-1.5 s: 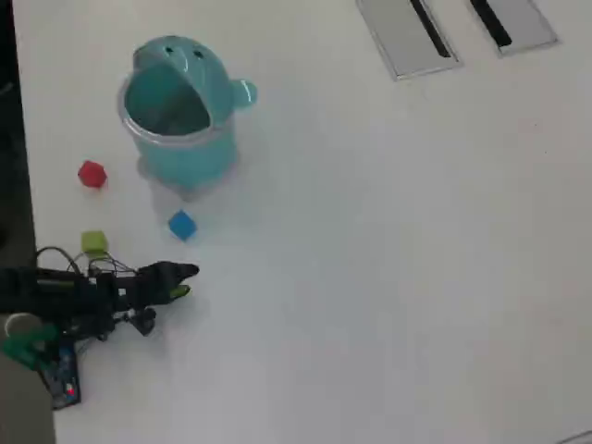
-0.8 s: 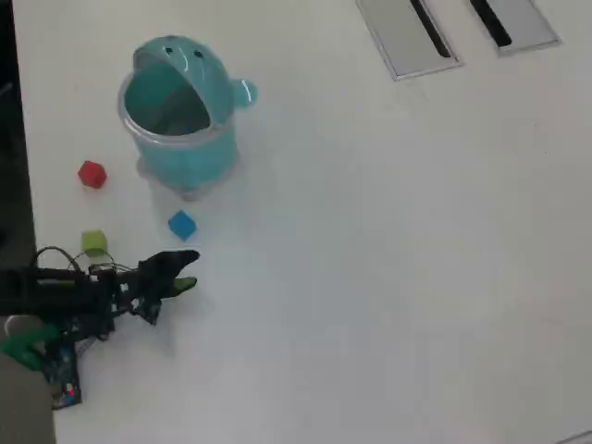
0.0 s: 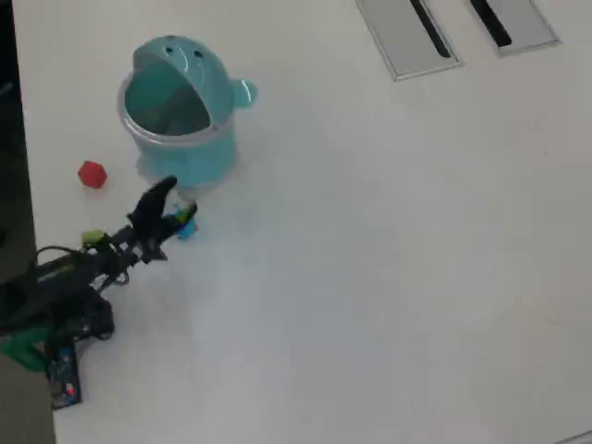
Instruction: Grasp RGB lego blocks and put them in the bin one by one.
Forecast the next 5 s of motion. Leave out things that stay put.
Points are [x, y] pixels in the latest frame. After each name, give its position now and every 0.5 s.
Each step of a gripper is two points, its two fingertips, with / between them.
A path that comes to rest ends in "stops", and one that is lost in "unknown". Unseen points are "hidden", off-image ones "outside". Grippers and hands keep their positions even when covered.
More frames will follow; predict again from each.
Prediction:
red block: [92, 174] [92, 174] [92, 174] [92, 174] [92, 174] [92, 174] [92, 174] [92, 176] [92, 178] [84, 160] [84, 142]
gripper: [182, 178]/[192, 193] [140, 156]/[156, 169] [85, 168]/[105, 169] [77, 179]/[96, 177] [72, 172]/[90, 169] [75, 174]/[91, 171] [81, 177]/[96, 174] [81, 171]/[97, 168] [82, 170]/[96, 168] [80, 159]/[95, 157] [80, 131]/[96, 131]

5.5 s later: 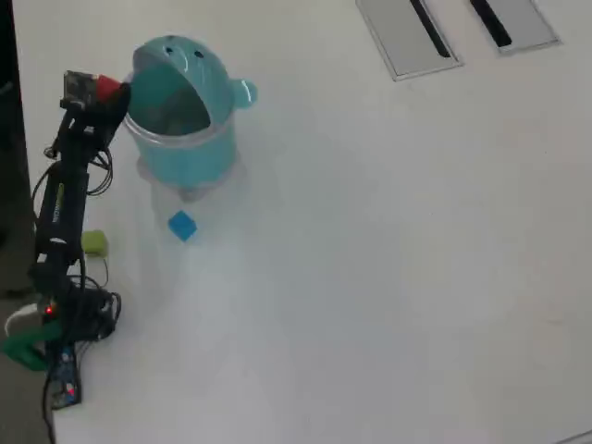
red block: [108, 90] [131, 87] [140, 86] hidden hidden hidden hidden hidden hidden hidden hidden
gripper: [103, 79]/[120, 81] [134, 74]/[150, 78] [136, 77]/[151, 79] [130, 76]/[147, 77] [112, 107]/[129, 108] [97, 165]/[115, 164] [92, 216]/[109, 214] [88, 237]/[105, 233] [86, 249]/[103, 245] [85, 246]/[102, 242] [91, 245]/[102, 244]

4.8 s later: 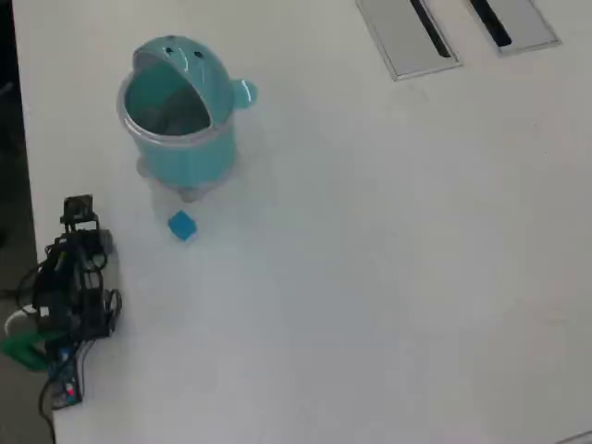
green block: hidden [87, 216] [91, 154] [111, 95] [137, 88] [170, 130] stops
gripper: [89, 246]/[102, 244] [85, 214]/[96, 213] [85, 153]/[97, 154] [107, 88]/[119, 90] [133, 82]/[144, 85] [135, 81]/[149, 84] [127, 101]/[141, 104] [128, 141]/[142, 143] [134, 182]/[148, 182] [149, 208]/[162, 213] [154, 210]/[167, 219]

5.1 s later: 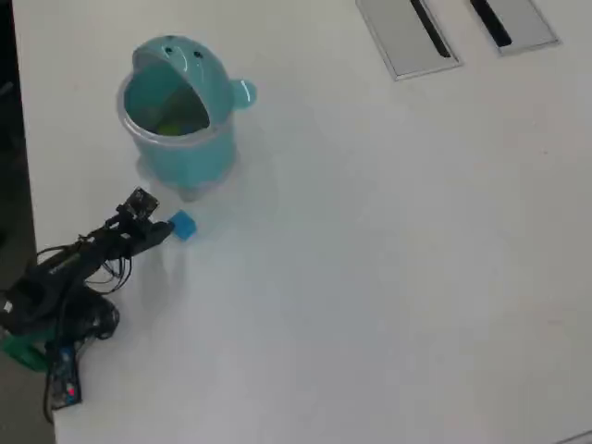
blue block: [182, 226] [182, 226] [182, 226] [180, 222] [174, 204] [156, 169] [140, 123] [142, 92] hidden hidden hidden
gripper: [155, 212]/[167, 221] [164, 222]/[175, 231] [170, 224]/[181, 233] [178, 219]/[186, 225] [172, 201]/[180, 207] [147, 160]/[158, 165] [126, 125]/[137, 130] [138, 83]/[149, 87] [139, 82]/[151, 86] [127, 83]/[141, 87] [131, 93]/[145, 98]

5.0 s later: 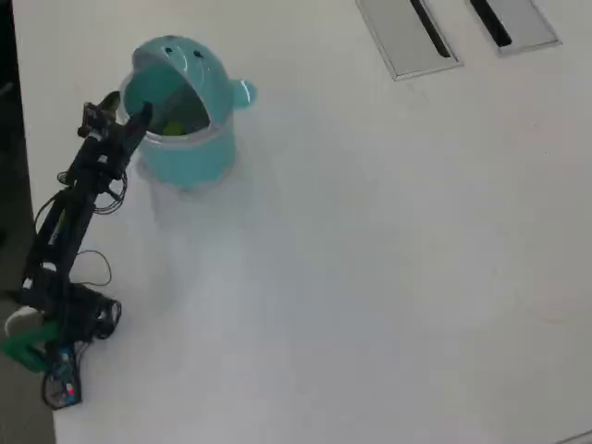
gripper: [131, 93]/[145, 98] [159, 118]/[175, 132] [184, 156]/[198, 174] [201, 191]/[211, 208] [202, 218]/[209, 233] [198, 245]/[202, 258] [194, 248]/[198, 262] [199, 262]/[197, 275] [198, 275]/[190, 287] stops

